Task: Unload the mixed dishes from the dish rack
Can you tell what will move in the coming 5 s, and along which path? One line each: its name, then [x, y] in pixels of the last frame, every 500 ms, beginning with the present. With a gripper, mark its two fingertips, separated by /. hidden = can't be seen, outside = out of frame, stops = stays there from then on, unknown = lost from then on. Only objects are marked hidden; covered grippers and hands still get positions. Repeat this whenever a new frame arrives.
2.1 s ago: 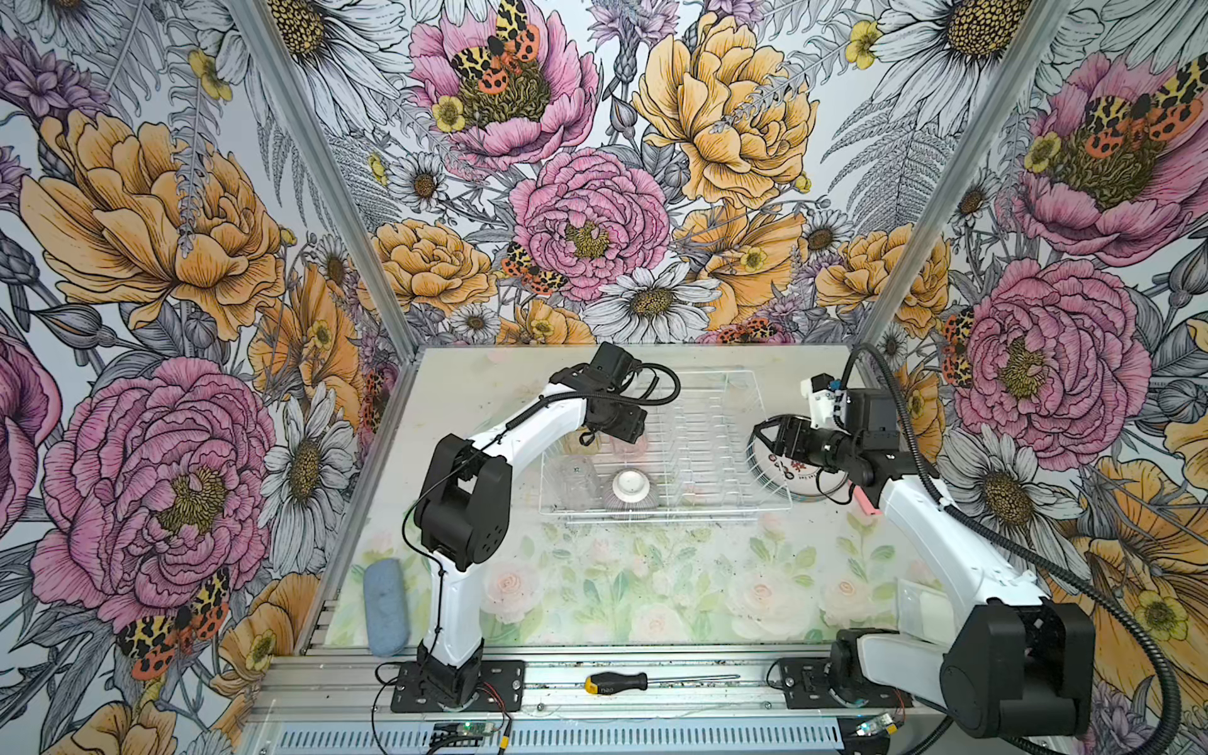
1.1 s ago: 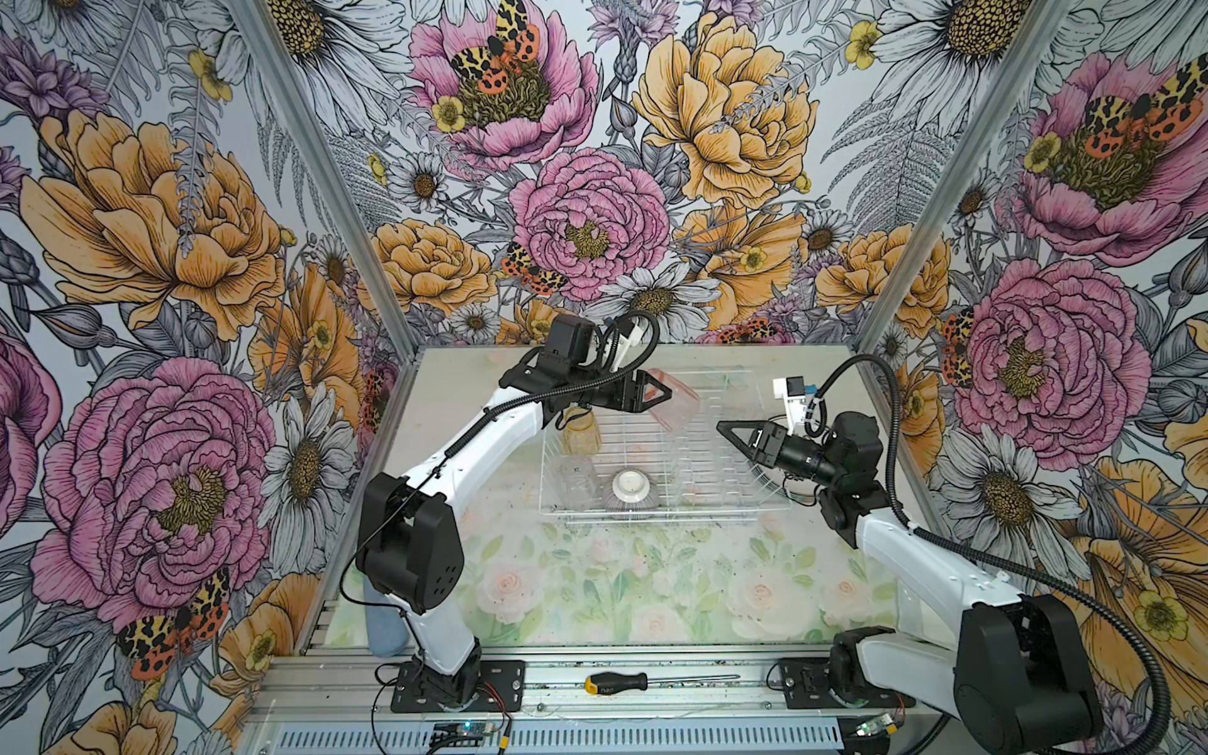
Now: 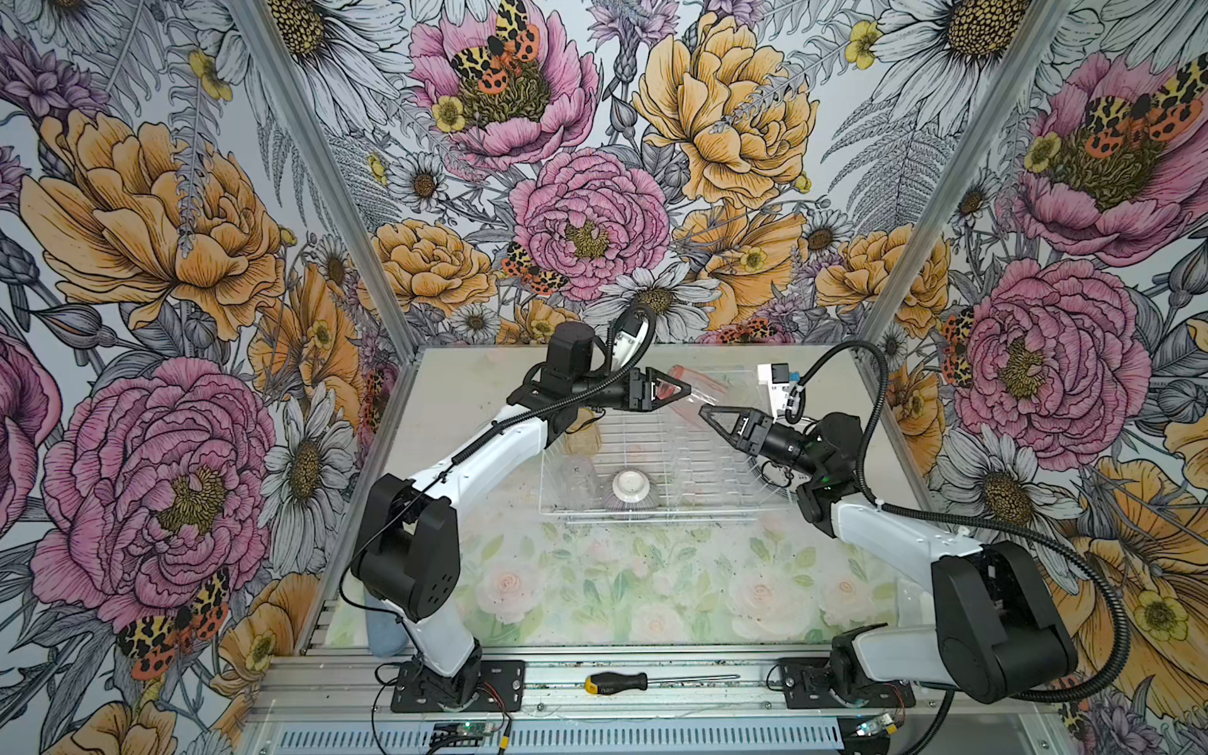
pink translucent cup: [698, 393] [702, 393] [702, 393] [716, 399] [757, 425] hidden hidden hidden hidden hidden [734, 547]
robot's left gripper: [674, 391]/[689, 391] [678, 389]/[692, 389] [679, 390]/[691, 389] [650, 386]/[679, 390] [555, 395]/[603, 403] [546, 397]/[596, 406] [550, 402]/[598, 412] [550, 402]/[600, 413] [550, 402]/[599, 413] [549, 406]/[598, 417] [549, 415]/[597, 427]
robot's right gripper: [701, 409]/[701, 409] [705, 396]/[705, 396] [707, 392]/[707, 392] [708, 392]/[708, 392] [744, 456]/[746, 456] [739, 533]/[742, 532] [735, 563]/[737, 562] [715, 566]/[717, 565] [714, 563]/[716, 562] [710, 563]/[719, 558] [703, 550]/[730, 537]

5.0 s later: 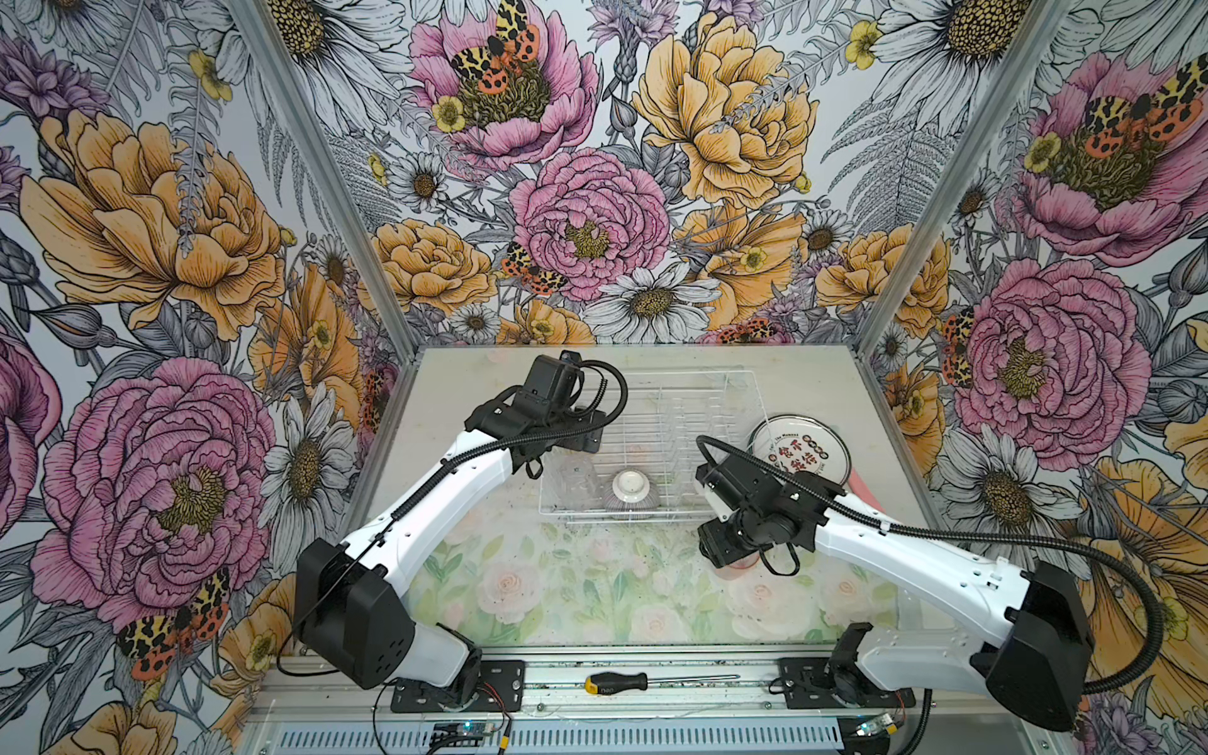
yellow translucent cup: hidden hidden [583, 434] [583, 434] [583, 434] [583, 434] [585, 434] [598, 421] [627, 406] [653, 400] [670, 399]
robot's left gripper: [549, 415]/[597, 427] [553, 420]/[599, 431] [560, 418]/[603, 430] [563, 420]/[603, 431] [565, 426]/[601, 437] [568, 427]/[600, 436] [569, 426]/[601, 435] [574, 412]/[606, 418] [608, 398]/[635, 401] [640, 399]/[659, 400] [658, 399]/[672, 400]
robot's right gripper: [703, 550]/[730, 537] [710, 505]/[742, 492] [720, 495]/[755, 483] [725, 493]/[760, 482] [728, 493]/[763, 482] [729, 494]/[764, 484] [725, 487]/[759, 478] [700, 467]/[727, 461] [678, 460]/[695, 455] [678, 434]/[688, 429] [680, 417]/[687, 413]

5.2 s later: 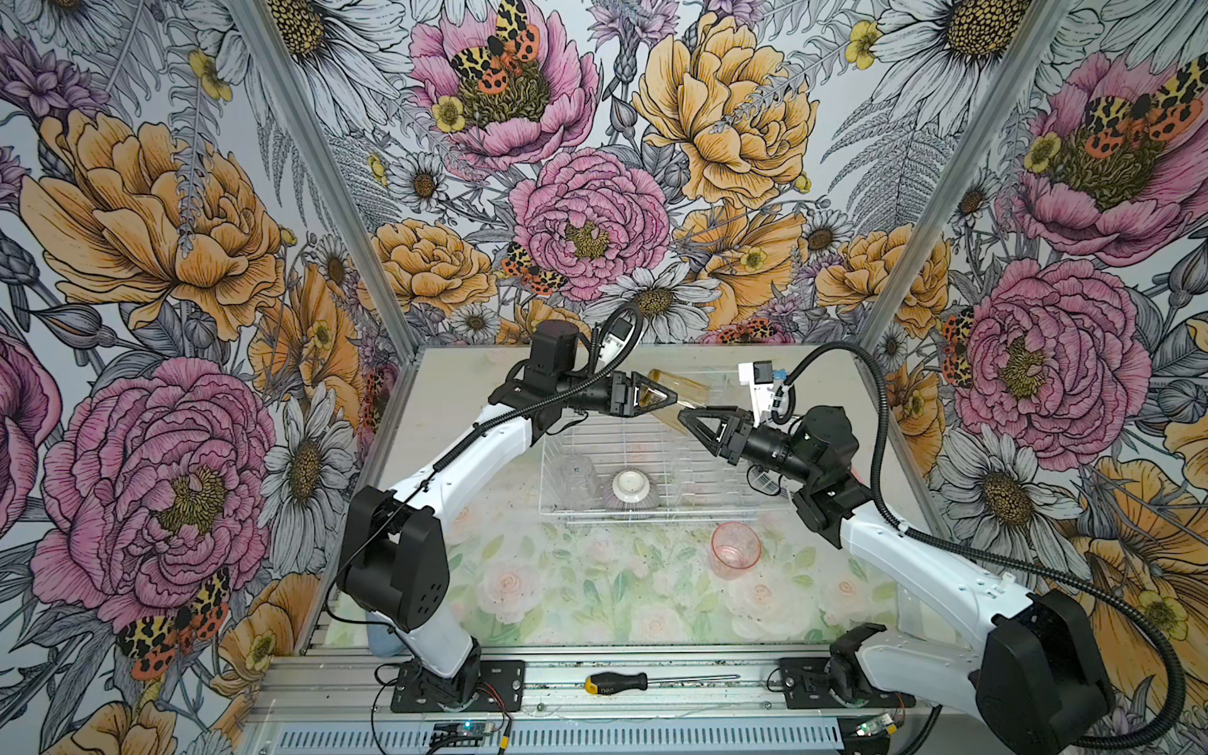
yellow translucent cup: [678, 398] [680, 400] [683, 402] [693, 422] [666, 500] hidden hidden hidden hidden hidden [679, 544]
robot's left gripper: [662, 399]/[675, 399] [665, 399]/[676, 398] [650, 396]/[668, 396] [565, 384]/[606, 388] [537, 394]/[582, 397] [533, 396]/[579, 399] [530, 400]/[576, 403] [529, 402]/[575, 405] [531, 403]/[578, 407] [531, 409]/[578, 413] [549, 434]/[596, 445]
robot's right gripper: [681, 413]/[685, 410] [679, 410]/[679, 409] [681, 411]/[682, 411] [688, 435]/[689, 434] [659, 536]/[661, 534] [654, 578]/[655, 576] [662, 574]/[663, 571] [667, 567]/[668, 565] [667, 570]/[673, 562] [664, 561]/[676, 543] [676, 495]/[696, 479]

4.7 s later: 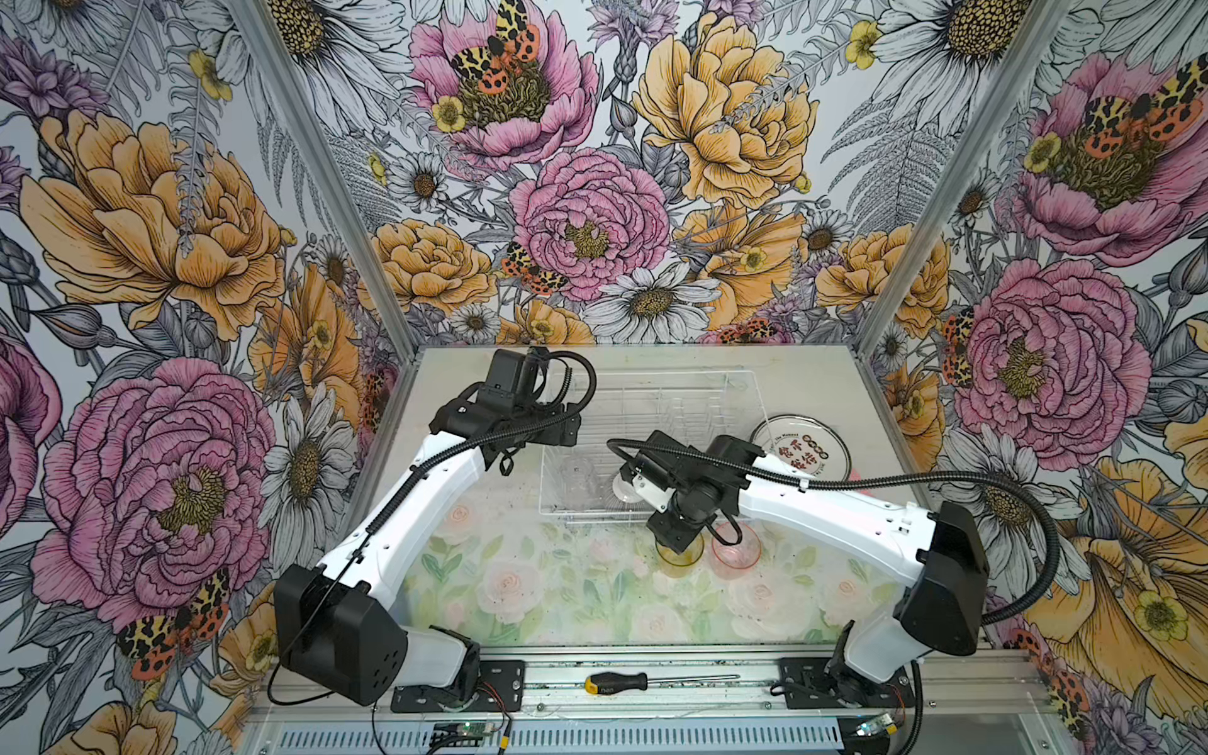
clear cup: [578, 479] [578, 479] [578, 479] [578, 479] [578, 479] [578, 479] [578, 478] [583, 466] [606, 443] [628, 427] [640, 420]
robot's left gripper: [532, 417]/[579, 422] [556, 444]/[602, 457] [552, 460]/[598, 474] [556, 471]/[599, 485] [560, 473]/[598, 486] [563, 475]/[593, 485] [560, 472]/[590, 482] [554, 461]/[585, 467] [578, 440]/[605, 442] [608, 424]/[627, 425] [618, 421]/[632, 421]
robot's right gripper: [662, 540]/[677, 522] [693, 475]/[716, 461] [695, 475]/[717, 463] [699, 476]/[721, 464] [701, 477]/[724, 465] [703, 475]/[726, 464] [699, 477]/[721, 466] [681, 482]/[700, 471] [657, 489]/[671, 479] [649, 474]/[659, 464] [649, 455]/[658, 446]

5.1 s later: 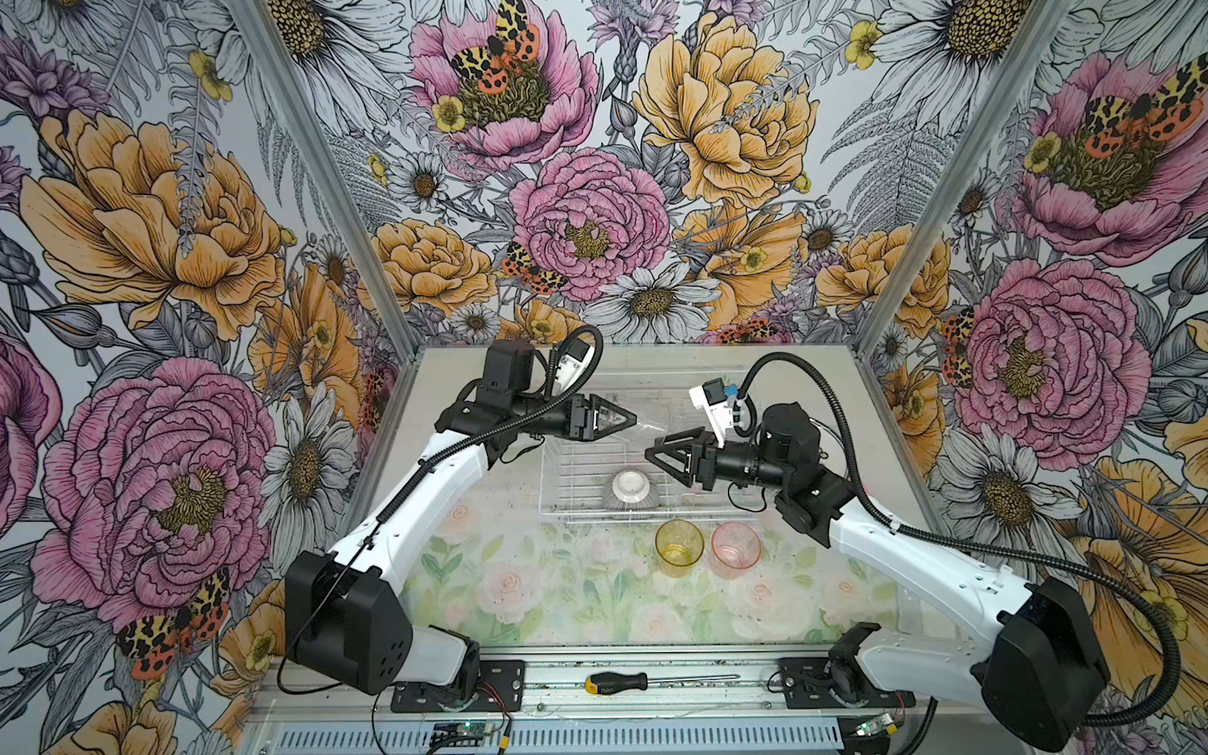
clear cup: [642, 419] [651, 421] [652, 420] [647, 439] [632, 483] [617, 527] hidden hidden hidden hidden hidden
robot's left gripper: [620, 420]/[634, 421] [632, 421]/[644, 423] [636, 419]/[645, 421] [626, 420]/[643, 422] [568, 407]/[600, 407] [539, 414]/[579, 411] stops
robot's right gripper: [646, 453]/[655, 444] [645, 435]/[648, 429] [647, 434]/[647, 431] [647, 430]/[648, 428] [648, 455]/[649, 454] [615, 539]/[617, 536] [620, 569]/[621, 565] [623, 573]/[624, 570] [624, 571]/[625, 568] [625, 570]/[626, 567] [625, 573]/[630, 557]

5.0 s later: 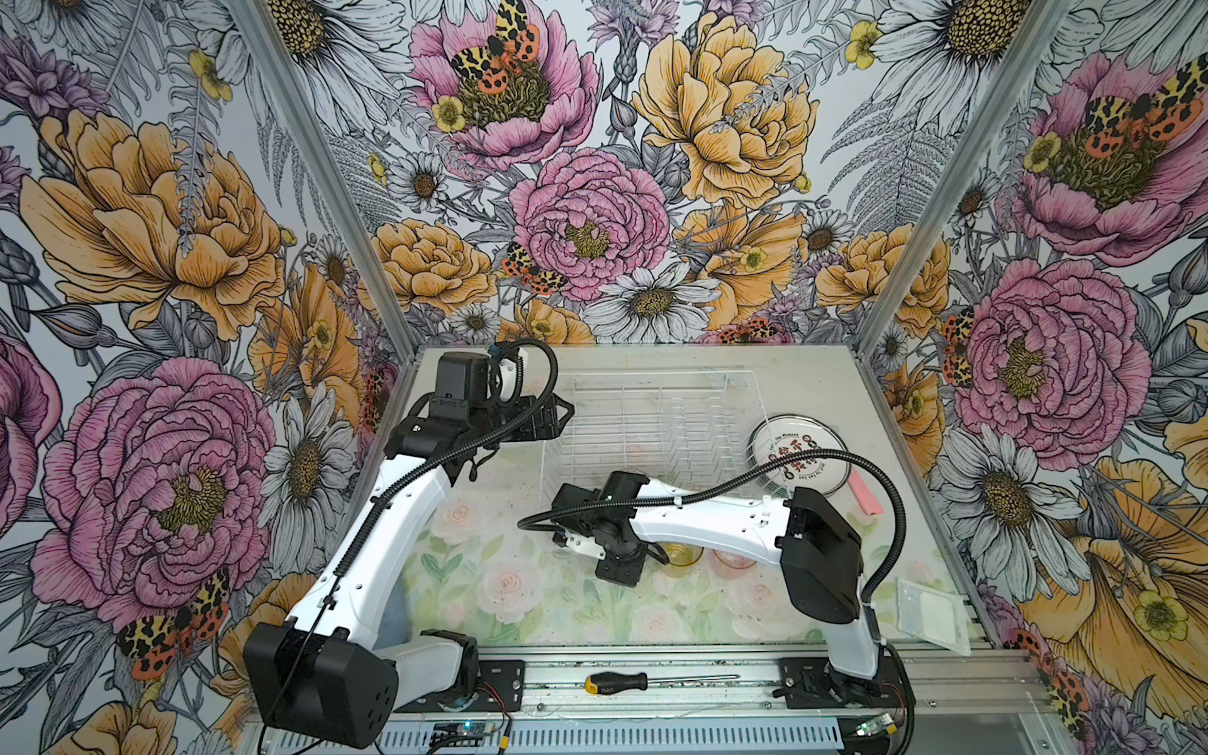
robot's left gripper: [531, 414]/[572, 411] [530, 418]/[571, 415] [531, 428]/[576, 430] [586, 447]/[629, 465] [605, 462]/[642, 483] [614, 469]/[647, 489] [614, 475]/[645, 494] stops
robot's right gripper: [625, 573]/[630, 557] [624, 561]/[630, 541] [640, 511]/[652, 488] [704, 456]/[729, 442] [712, 453]/[737, 442] [715, 452]/[740, 442] [715, 452]/[740, 443] [718, 454]/[742, 445] [720, 453]/[744, 445] [719, 453]/[744, 445] [714, 461]/[737, 453]

